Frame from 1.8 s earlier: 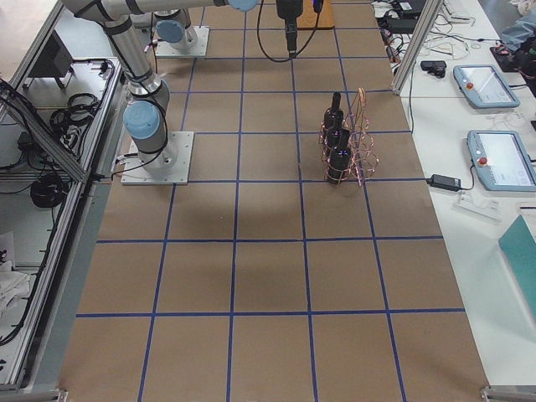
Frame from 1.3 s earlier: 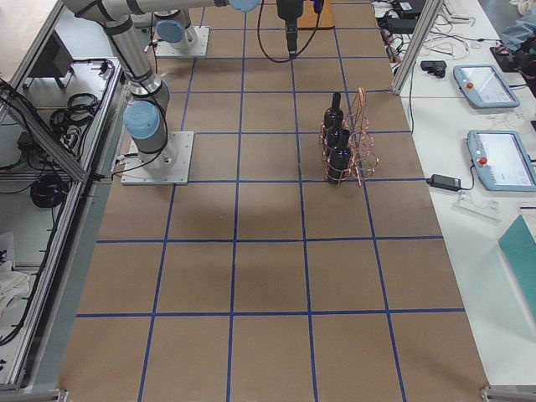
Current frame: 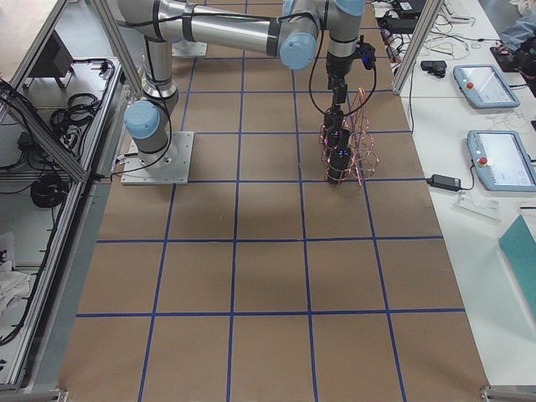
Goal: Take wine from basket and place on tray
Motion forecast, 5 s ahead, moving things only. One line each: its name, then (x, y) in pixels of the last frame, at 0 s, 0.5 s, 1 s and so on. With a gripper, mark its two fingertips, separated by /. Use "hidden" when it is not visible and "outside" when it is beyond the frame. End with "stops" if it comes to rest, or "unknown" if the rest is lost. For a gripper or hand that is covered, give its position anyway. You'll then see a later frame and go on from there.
dark wine bottle: (336, 140) (336, 140) (336, 139) (337, 137) (337, 135) (334, 125) (327, 107) (307, 94) (289, 83) (284, 74) (280, 65)
robot's right gripper: (331, 89)/(336, 108) (334, 101)/(340, 119) (337, 108)/(342, 123) (338, 112)/(343, 126) (339, 116)/(341, 122) (347, 100)/(349, 106) (335, 76)/(337, 82) (307, 67)/(307, 73) (294, 53)/(293, 58) (285, 41)/(283, 46) (281, 36)/(279, 40)

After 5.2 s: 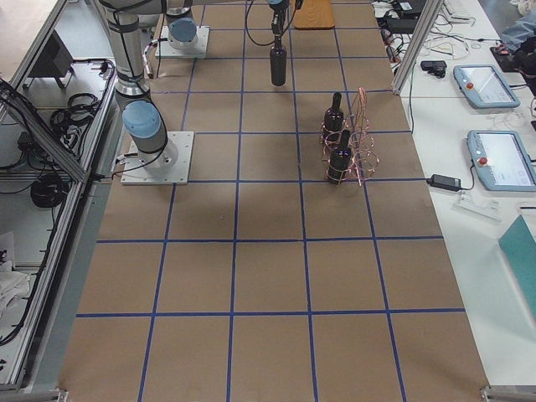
robot's left gripper: outside outside outside outside outside outside outside/(283, 3) (278, 15)/(274, 26) (276, 29)/(271, 40) (277, 37)/(273, 47) (276, 40)/(273, 48)
robot's right gripper: (280, 36)/(278, 40) (276, 38)/(275, 42) (277, 38)/(275, 42) (279, 31)/(275, 43) (285, 27)/(282, 40) (294, 36)/(295, 50) (299, 46)/(302, 61) (299, 40)/(302, 55) stops

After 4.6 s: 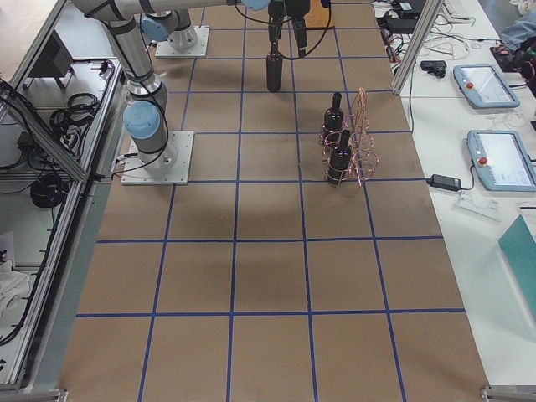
dark wine bottle: (274, 69) (277, 64) (280, 59) (286, 49) (303, 18) (312, 3) (313, 2) (315, 1) stops
robot's left gripper: (277, 38)/(273, 48) (276, 41)/(273, 48) (275, 43)/(273, 47) (288, 21)/(286, 25) outside outside outside outside outside outside outside

